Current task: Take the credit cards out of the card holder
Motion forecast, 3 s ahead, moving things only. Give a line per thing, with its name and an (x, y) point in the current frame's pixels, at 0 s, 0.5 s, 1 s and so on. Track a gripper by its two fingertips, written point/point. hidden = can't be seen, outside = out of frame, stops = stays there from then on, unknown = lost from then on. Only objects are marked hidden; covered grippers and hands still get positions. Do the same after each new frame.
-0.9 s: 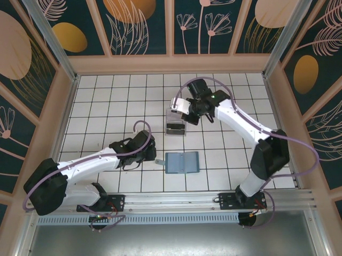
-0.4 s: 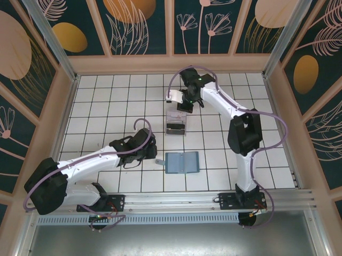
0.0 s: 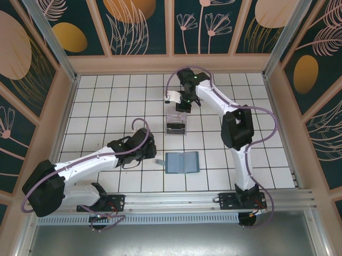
robot's left gripper: (150, 150)/(153, 150) (148, 151)/(152, 151) (147, 150)/(151, 150) (129, 142)/(146, 140) (103, 129)/(121, 123) (82, 132)/(101, 124) (88, 120)/(107, 115)
robot's right gripper: (178, 110)/(178, 110) (178, 114)/(178, 112) (178, 105)/(179, 100) (184, 117)/(194, 103) (212, 121)/(229, 116) (228, 119)/(246, 121) (230, 116)/(248, 119)

